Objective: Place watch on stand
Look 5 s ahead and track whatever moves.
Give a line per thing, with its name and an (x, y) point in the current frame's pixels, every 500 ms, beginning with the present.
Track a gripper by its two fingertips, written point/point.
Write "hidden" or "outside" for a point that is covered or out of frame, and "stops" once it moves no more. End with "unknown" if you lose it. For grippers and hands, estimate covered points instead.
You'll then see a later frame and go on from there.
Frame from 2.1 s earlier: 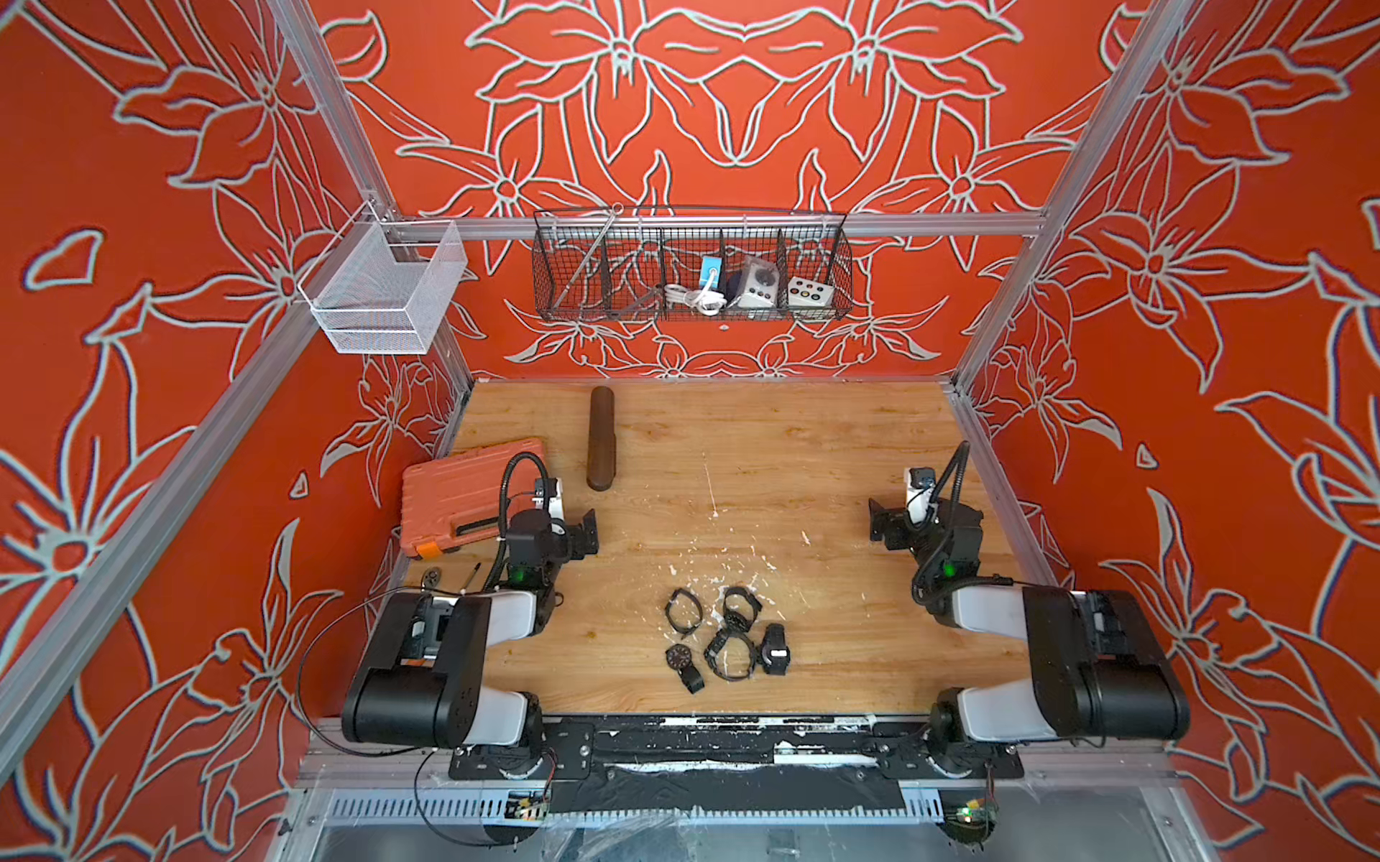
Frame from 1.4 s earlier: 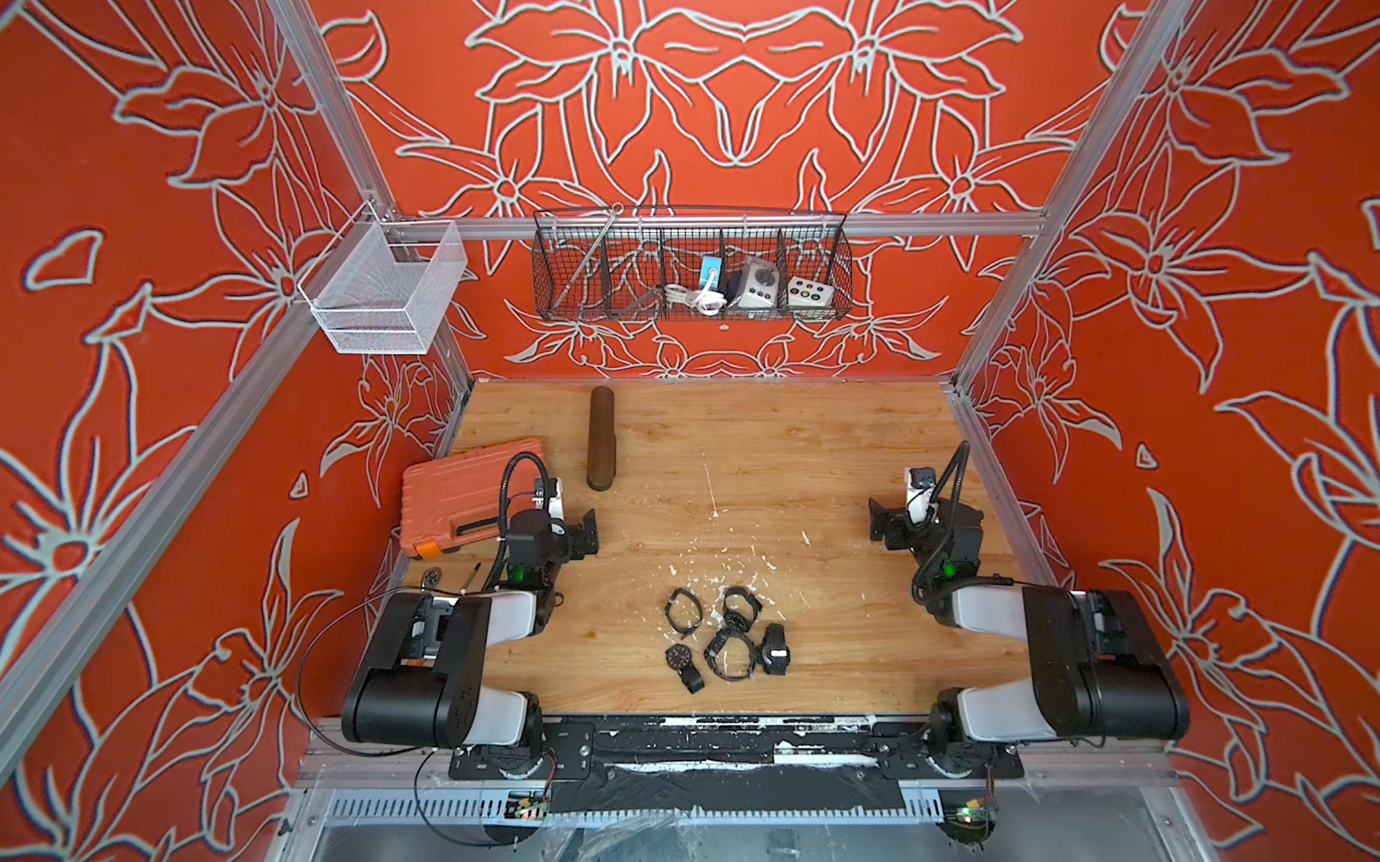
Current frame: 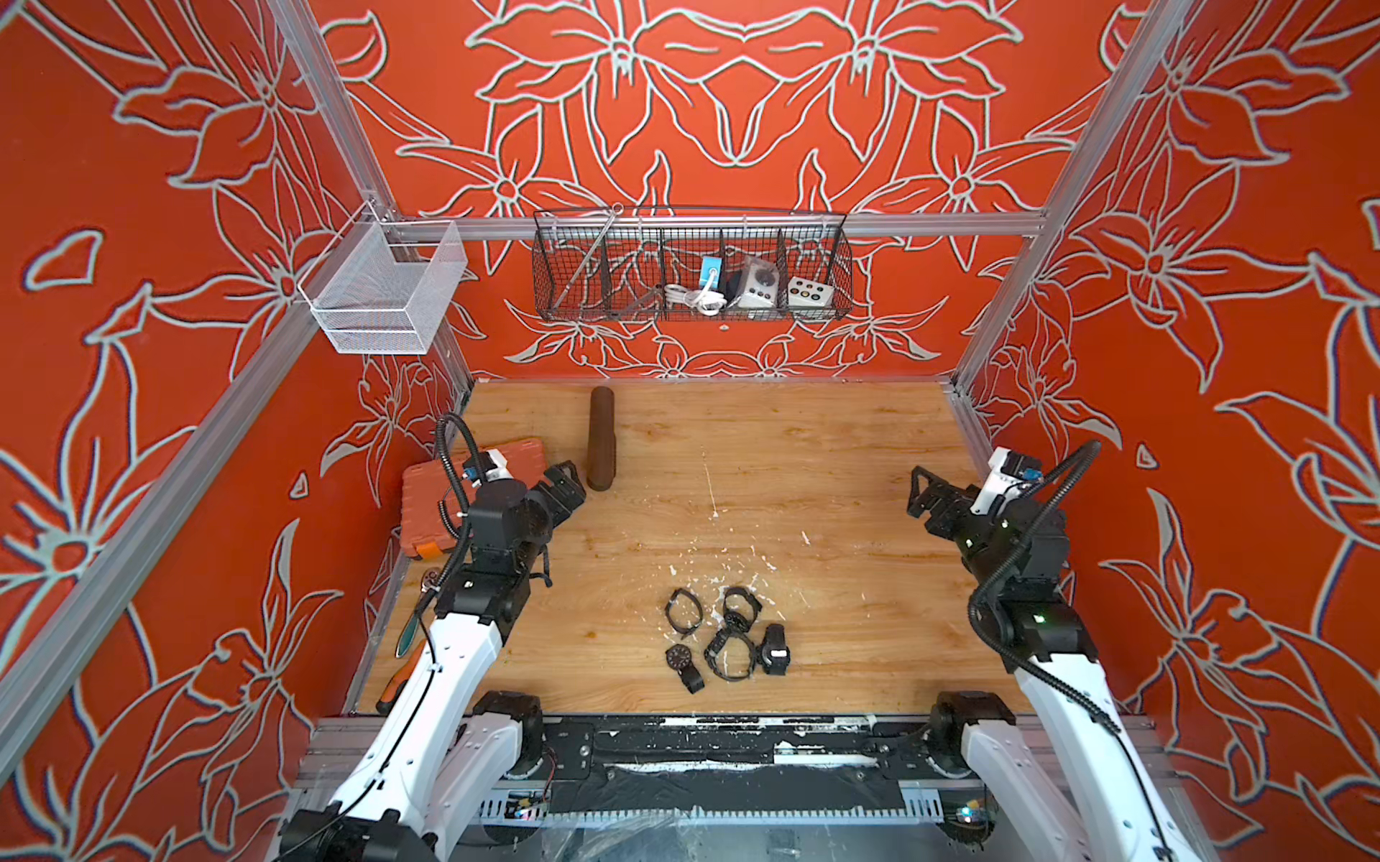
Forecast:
wooden watch stand: (602, 437) (602, 437) (602, 437) (612, 438) (621, 445) (671, 475) (723, 508) (734, 513) stops
left gripper: (569, 461)/(584, 496) (591, 420)/(610, 450) (632, 418)/(638, 448) (637, 441)/(605, 446) (640, 453)/(610, 451) (680, 490)/(654, 479) (708, 526)/(693, 506) (707, 527)/(702, 502) (715, 519)/(707, 506) (730, 512)/(707, 526) (684, 539)/(671, 566)
right gripper: (916, 468)/(908, 509) (869, 496)/(878, 528) (847, 511)/(860, 543) (848, 514)/(859, 546) (850, 520)/(861, 550) (852, 524)/(865, 554) (855, 526)/(868, 559) (857, 531)/(869, 563) (856, 536)/(867, 567) (851, 544)/(863, 574) (827, 560)/(841, 589)

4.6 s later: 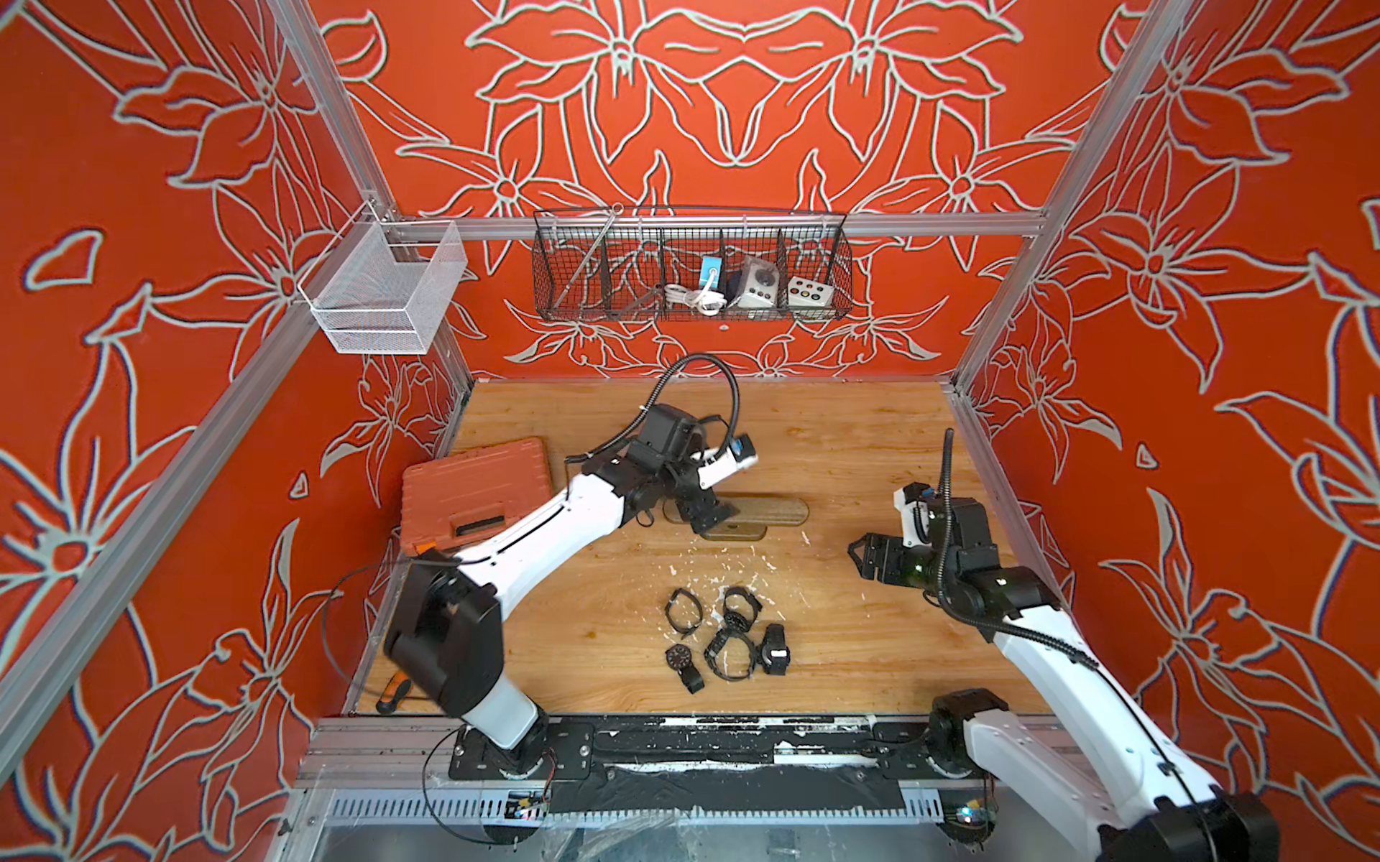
chunky black watch: (740, 608) (740, 608) (740, 608) (740, 608) (741, 608) (744, 608) (752, 593) (760, 575) (757, 575) stops
left gripper: (733, 511)/(707, 530) (671, 546)/(661, 575) (641, 566)/(639, 601) (654, 565)/(649, 601) (658, 566)/(651, 602) (660, 569)/(651, 605) (670, 569)/(658, 605) (700, 568)/(683, 602) (732, 571)/(711, 601) (740, 571)/(719, 596) (737, 569)/(724, 588)
right gripper: (850, 545)/(862, 575) (821, 564)/(836, 593) (790, 581)/(803, 608) (756, 591)/(767, 616) (738, 595)/(750, 618) (739, 597)/(750, 616) (752, 589)/(758, 603) (763, 573)/(770, 590) stops

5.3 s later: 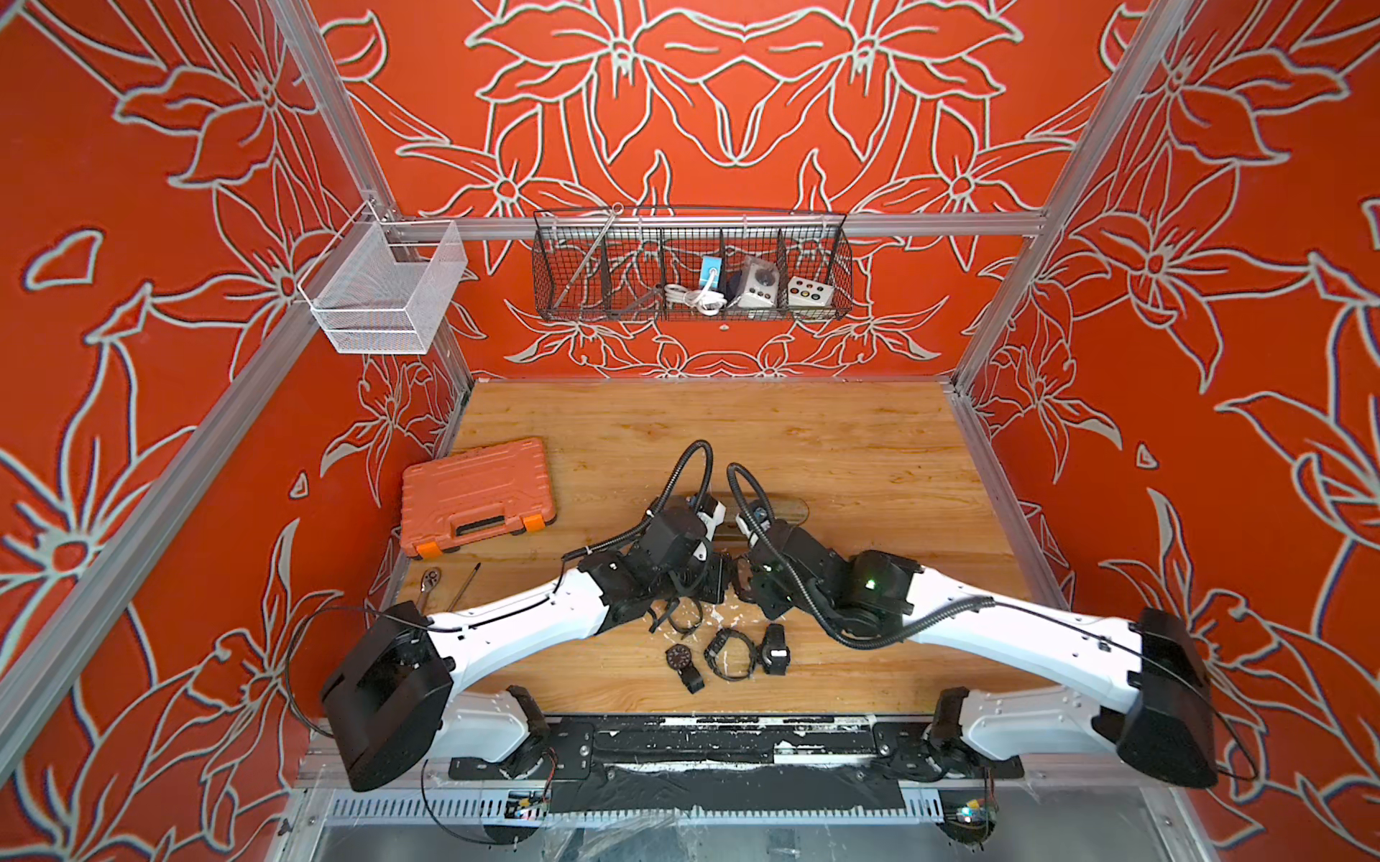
chunky black watch: (744, 573) (735, 560) (740, 517) (746, 518) (750, 520) (746, 521) (737, 517) stops
left gripper: (733, 569)/(727, 582) (724, 550)/(720, 560) (729, 499)/(723, 512) (735, 513)/(730, 525) (740, 524)/(735, 534) (736, 523)/(732, 532) (723, 511)/(720, 521) (714, 502)/(712, 513) stops
right gripper: (750, 573)/(761, 599) (772, 575)/(800, 621) (797, 549)/(769, 574) (785, 537)/(763, 556) (774, 529)/(756, 545) (767, 528)/(745, 549) (765, 522)/(739, 548) (760, 517)/(732, 547) (753, 512)/(727, 542) (745, 507)/(721, 537) (739, 507)/(724, 531)

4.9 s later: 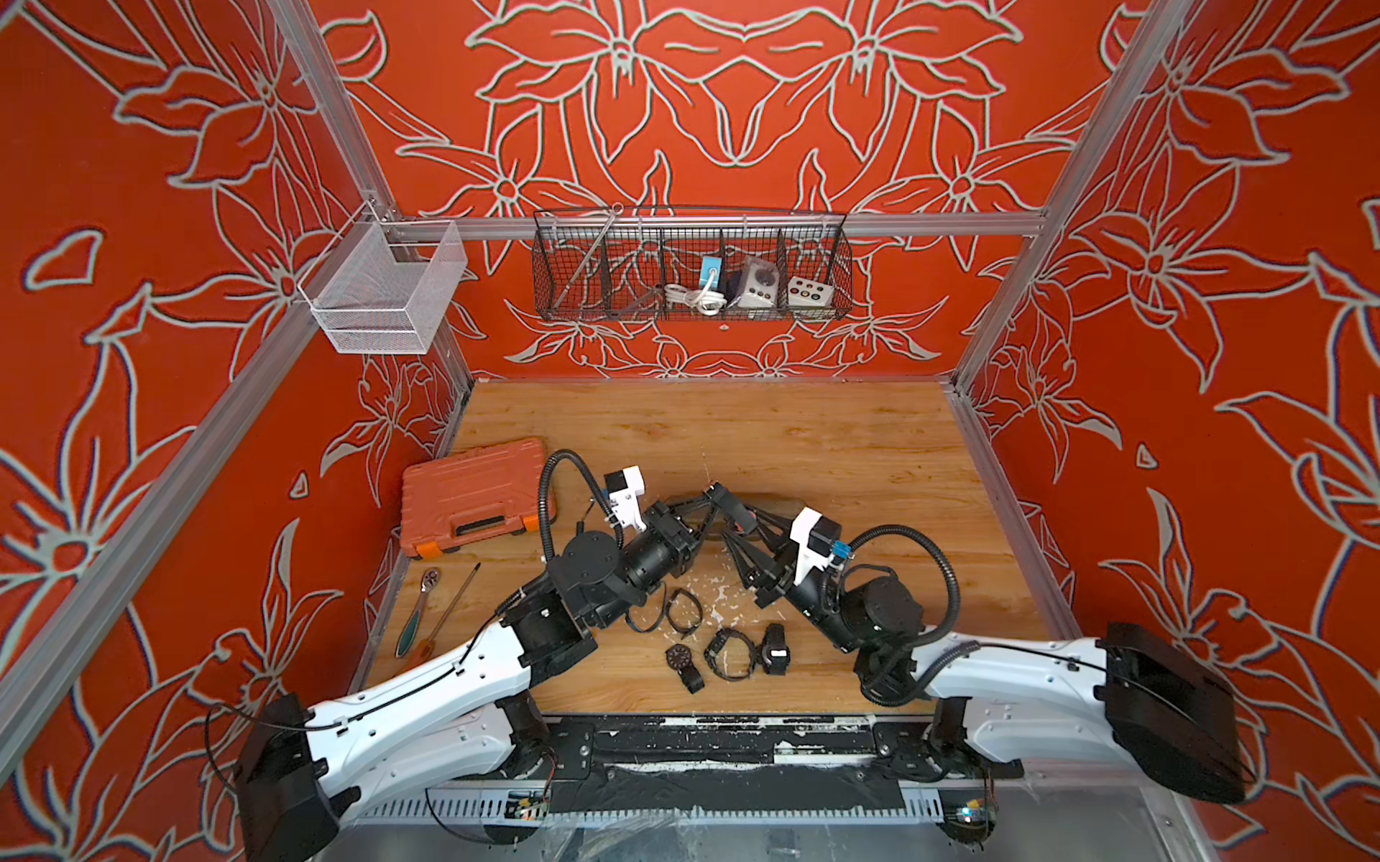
chunky black watch: (729, 511) (731, 513) (764, 518) (806, 518) (815, 511) (821, 504) (815, 500) (808, 503) stops
left gripper: (714, 500)/(712, 511) (716, 502)/(713, 514) (719, 504)/(714, 527) (689, 496)/(684, 525) (681, 489)/(680, 518) (686, 486)/(686, 514) (691, 490)/(690, 518) stops
right gripper: (740, 506)/(722, 532) (738, 510)/(730, 527) (760, 506)/(755, 521) (798, 503)/(801, 519) (806, 497)/(811, 514) (812, 491)/(817, 508) (806, 489)/(811, 506) stops

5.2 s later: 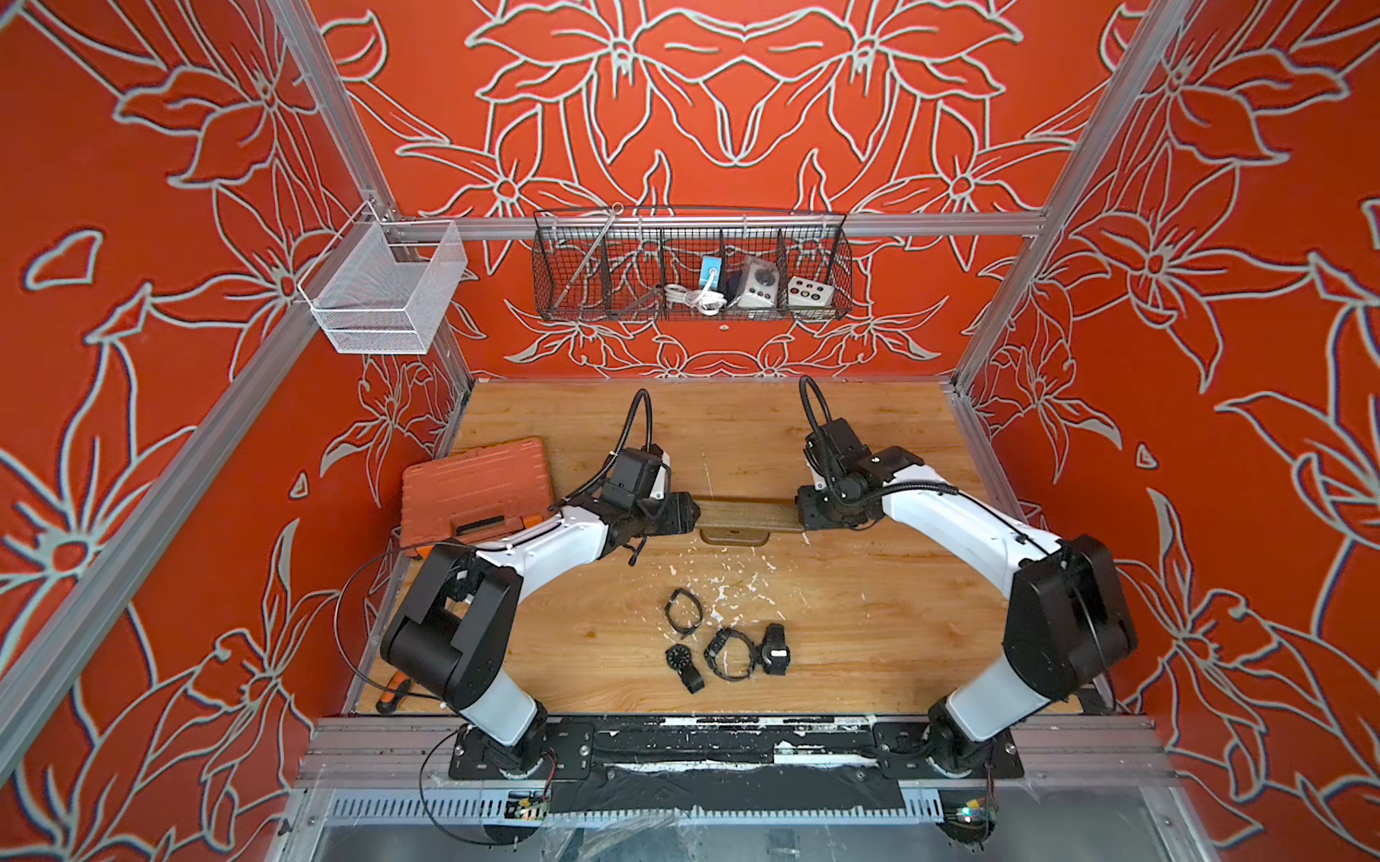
left gripper: (696, 500)/(694, 526) (696, 509)/(692, 537) (696, 515)/(692, 543) (697, 517)/(693, 548) (701, 521)/(696, 552) (702, 509)/(697, 540) (699, 495)/(694, 524) (703, 517)/(695, 545) (706, 524)/(697, 554) stops
right gripper: (800, 496)/(804, 513) (800, 496)/(804, 513) (802, 498)/(806, 515) (806, 497)/(809, 515) (806, 500)/(809, 517) (804, 500)/(809, 517) (805, 499)/(809, 516) (806, 495)/(808, 512) (798, 494)/(803, 512) (781, 498)/(787, 515) (770, 498)/(776, 515)

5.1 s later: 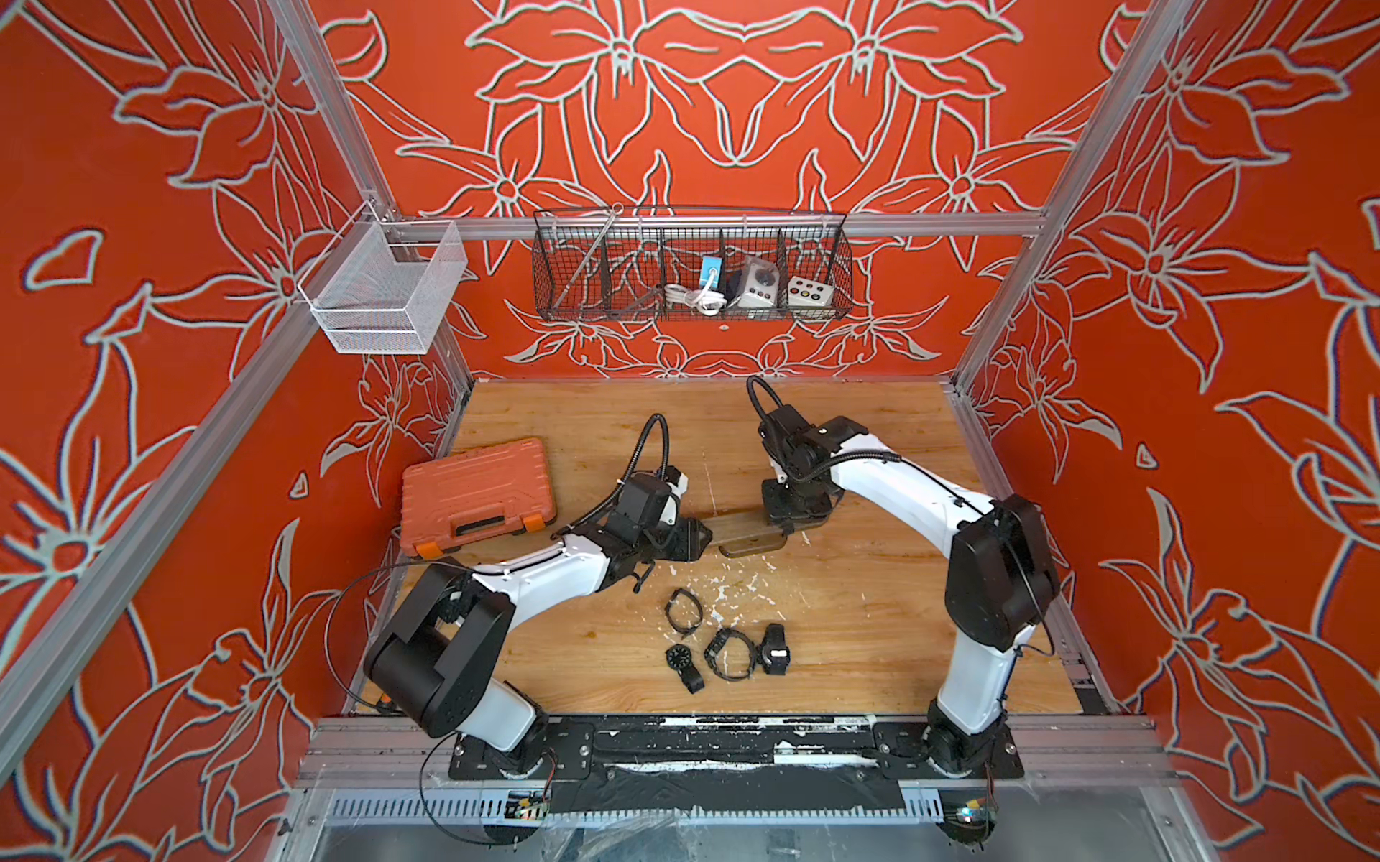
slim black watch: (684, 610) (684, 610) (684, 610) (684, 610) (684, 610) (684, 610) (682, 610) (690, 589) (718, 537) (746, 539) (802, 524)
left gripper: (709, 526)/(701, 556) (710, 525)/(702, 555) (712, 524)/(703, 554) (686, 550)/(680, 579) (662, 597)/(653, 625) (681, 606)/(672, 633) (685, 607)/(678, 628) (695, 586)/(689, 602) (712, 539)/(707, 552) (735, 545)/(731, 558) (800, 537)/(796, 550)
right gripper: (768, 498)/(774, 515) (763, 498)/(771, 517) (759, 498)/(768, 519) (786, 523)/(796, 554) (802, 575)/(817, 606) (801, 578)/(816, 607) (803, 583)/(818, 612) (806, 578)/(826, 612) (811, 562)/(843, 606) (776, 539)/(811, 584) (826, 506)/(826, 565)

